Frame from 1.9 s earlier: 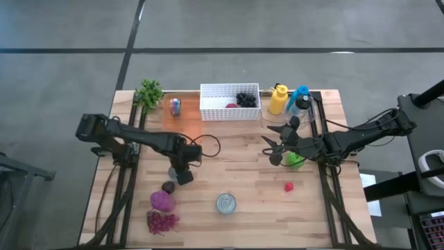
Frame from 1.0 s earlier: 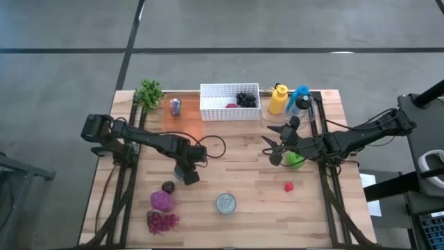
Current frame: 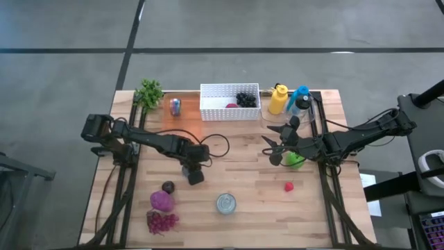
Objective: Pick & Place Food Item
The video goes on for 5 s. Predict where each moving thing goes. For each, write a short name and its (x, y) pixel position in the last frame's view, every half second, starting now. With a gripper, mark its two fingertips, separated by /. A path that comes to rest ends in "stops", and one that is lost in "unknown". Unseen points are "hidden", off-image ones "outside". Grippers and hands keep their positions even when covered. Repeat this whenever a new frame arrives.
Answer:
teal tin can: (190, 169) (190, 169) (191, 169) (186, 172) (183, 176) (182, 178) stops
robot's left gripper: (200, 169)/(200, 170) (201, 168)/(201, 169) (202, 168)/(202, 169) (202, 168)/(203, 169) (208, 169)/(208, 170) (190, 164)/(190, 165) (184, 165)/(184, 166) (184, 167)/(184, 168) (190, 166)/(190, 167) (189, 168)/(189, 169) (189, 172)/(188, 173)
robot's right gripper: (262, 136)/(267, 128) (262, 136)/(267, 128) (262, 136)/(267, 128) (262, 136)/(267, 128) (262, 136)/(267, 128) (262, 136)/(267, 128) (262, 136)/(267, 128) (262, 136)/(267, 128) (262, 136)/(267, 128) (262, 136)/(267, 128) (259, 150)/(261, 140)

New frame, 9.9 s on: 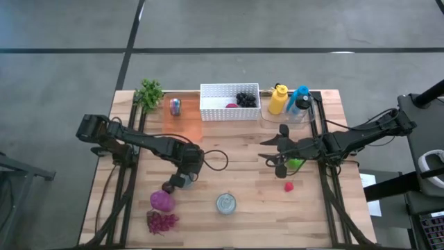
teal tin can: (183, 180) (184, 179) (185, 179) (185, 179) (191, 174) (192, 170) (191, 167) (189, 164) (188, 163) (186, 165) (184, 165)
robot's left gripper: (191, 170)/(191, 171) (191, 170)/(191, 171) (193, 169)/(192, 169) (192, 169)/(192, 169) (195, 164)/(195, 165) (194, 160)/(194, 160) (192, 158)/(192, 158) (190, 157)/(190, 157) stops

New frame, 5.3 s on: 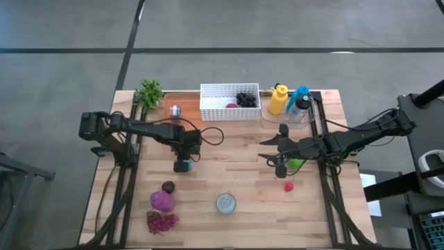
robot's left gripper: (188, 159)/(188, 159) (192, 154)/(192, 154) (189, 151)/(189, 151) (184, 165)/(184, 165) (180, 172)/(180, 172) (181, 172)/(181, 172) (182, 169)/(182, 169) (183, 163)/(183, 163) (184, 160)/(184, 166) (183, 155)/(183, 169) (184, 155)/(184, 170)

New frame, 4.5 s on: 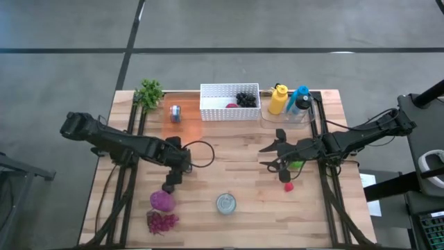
teal tin can: (184, 165) (186, 165) (188, 165) (190, 165) (185, 129) (181, 112) (186, 111) (187, 112) stops
robot's left gripper: (183, 155)/(183, 169) (184, 155)/(184, 170) (186, 161)/(186, 167) (193, 160)/(193, 167) (189, 127)/(193, 132) (184, 106)/(189, 108) (185, 104)/(191, 105) (187, 105)/(193, 107) (187, 106)/(193, 107) (188, 108)/(193, 109) (185, 107)/(196, 110)

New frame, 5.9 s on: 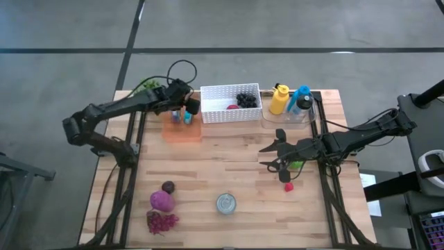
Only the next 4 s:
robot's left gripper: (181, 99)/(192, 102) (188, 111)/(195, 115) (196, 136)/(199, 141) (196, 146)/(199, 152) (198, 148)/(201, 153) stops
robot's right gripper: (260, 163)/(259, 153) (260, 163)/(259, 153) (260, 163)/(259, 153) (260, 162)/(259, 153) (262, 163)/(262, 154) (287, 163)/(289, 154) (295, 161)/(301, 156) stops

